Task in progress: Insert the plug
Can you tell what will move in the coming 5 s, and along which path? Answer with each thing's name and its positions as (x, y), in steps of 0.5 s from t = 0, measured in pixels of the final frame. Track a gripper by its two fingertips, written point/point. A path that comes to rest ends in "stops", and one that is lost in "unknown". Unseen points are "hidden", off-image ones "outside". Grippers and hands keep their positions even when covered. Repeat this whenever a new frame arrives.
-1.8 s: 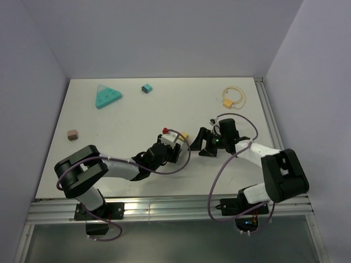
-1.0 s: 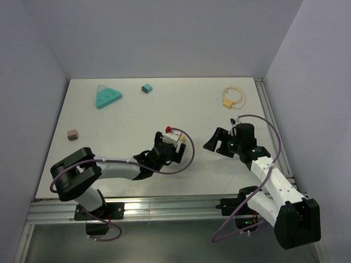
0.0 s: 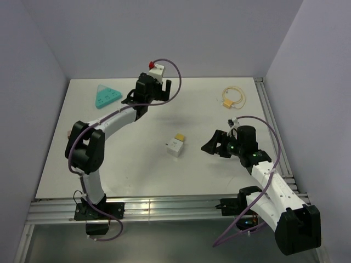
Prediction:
teal plug: hidden (146, 88) hidden (146, 88) (146, 88) (147, 88) (149, 88) (149, 91) (153, 81) (176, 86) (194, 135)
robot's left gripper: (152, 86)/(169, 91) (143, 74)/(156, 83) (145, 83)/(155, 91) (144, 83)/(154, 92) (143, 83)/(149, 90) (145, 86)/(150, 92) (147, 86)/(151, 91) (147, 91)/(151, 96) (148, 79)/(154, 84) (172, 81)/(177, 89) (192, 126)/(197, 137)

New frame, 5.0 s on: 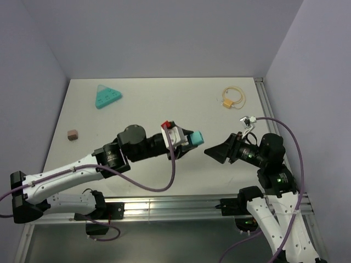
teal plug: (196, 139) (196, 165) (194, 169) (192, 167) (192, 167) (191, 166) (190, 164) (190, 154) (191, 142) (191, 139) (184, 137)
robot's left gripper: (193, 133)/(197, 145) (194, 165)/(197, 176) (189, 162)/(193, 173) (188, 161)/(192, 172) (188, 162)/(192, 173) (187, 162)/(191, 173) (185, 152)/(195, 174) (189, 150)/(202, 169) (186, 142)/(200, 157) (171, 122)/(186, 132) (136, 106)/(151, 102)
robot's right gripper: (205, 150)/(212, 148) (201, 157)/(205, 156) (191, 164)/(195, 163) (188, 163)/(191, 162) (187, 164)/(190, 163) (186, 164)/(188, 164) (185, 159)/(188, 158) (188, 147)/(192, 147) (189, 139)/(194, 138) (191, 133)/(195, 133) (183, 133)/(188, 131)

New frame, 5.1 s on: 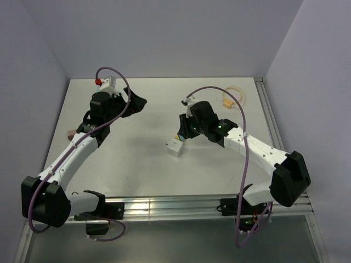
yellow plug: (180, 138) hidden hidden hidden (183, 139) (183, 140) hidden hidden (176, 148) (179, 149) hidden
teal plug: (182, 136) (177, 141) (176, 141) (175, 141) (175, 140) hidden hidden hidden hidden hidden hidden
robot's left gripper: (131, 105)/(146, 101) (122, 105)/(136, 99) stops
robot's right gripper: (179, 132)/(184, 130) (171, 137)/(175, 134) (172, 139)/(176, 136) (172, 138)/(176, 135) (171, 139)/(174, 135) (170, 138)/(173, 135) (170, 138)/(175, 136) (166, 141)/(171, 141) (165, 142)/(170, 142) (168, 142)/(173, 142) (172, 145)/(179, 144)

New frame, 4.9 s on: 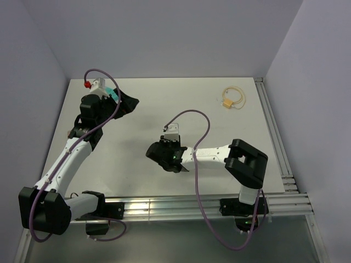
pinkish-brown plug: (72, 135) (72, 135) (72, 135) hidden (72, 135) (72, 135) (72, 135) (72, 135) hidden hidden (125, 104)
robot's left gripper: (123, 106)/(137, 100) (123, 107)/(137, 101) (121, 112)/(136, 105) (93, 123)/(107, 110) (72, 134)/(85, 119) (71, 139)/(83, 126) (63, 136)/(78, 129) (66, 137)/(79, 133) (69, 136)/(77, 134) (76, 129)/(84, 125) (123, 101)/(131, 101)
robot's right gripper: (170, 144)/(177, 144) (172, 148)/(184, 146) (173, 147)/(189, 143) (182, 143)/(198, 140) (178, 156)/(191, 151) (176, 162)/(187, 155) (177, 163)/(187, 156) (177, 163)/(187, 156) (177, 163)/(187, 156) (180, 159)/(192, 154) (187, 152)/(201, 149)

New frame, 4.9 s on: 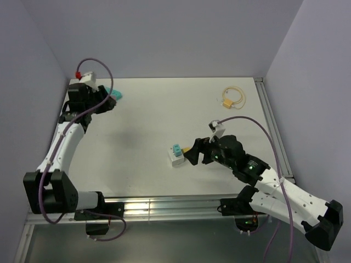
pinkish-brown plug: (112, 99) (159, 119) (172, 143) (175, 150) (176, 151) (176, 152) (179, 153) (189, 153) (200, 154) (208, 159) (210, 163)
robot's left gripper: (107, 103)/(115, 101) (153, 115)/(159, 122) (170, 142)/(172, 152) (172, 146)/(175, 156) (172, 146)/(175, 156) (173, 147)/(175, 158) (172, 148)/(175, 158) (168, 138)/(175, 160) (167, 145)/(174, 165) (171, 147)/(177, 164) (174, 147)/(179, 161)
robot's right gripper: (185, 153)/(199, 149) (189, 150)/(203, 149) (186, 149)/(193, 150) (185, 147)/(191, 150) (178, 152)/(185, 156) (173, 151)/(180, 155) (171, 154)/(175, 156) (177, 158)/(180, 159) (198, 154)/(202, 155) (206, 160)/(209, 160) (208, 164)/(211, 165)

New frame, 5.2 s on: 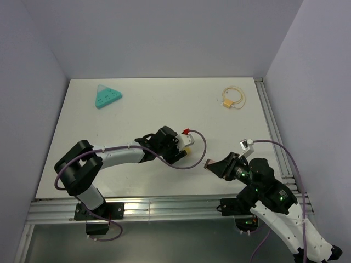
yellow plug: (186, 150) (184, 147) (182, 147) hidden hidden (169, 145) stops
pinkish-brown plug: (210, 164) (205, 164) (199, 162) (197, 163) stops
robot's left gripper: (173, 148)/(179, 159) (170, 147)/(179, 154) (169, 150)/(182, 158) (161, 155)/(176, 163) (158, 152)/(174, 158) (158, 154)/(173, 158) (157, 157)/(172, 161) stops
robot's right gripper: (208, 165)/(211, 166) (200, 166)/(204, 166) (196, 164)/(200, 165) stops

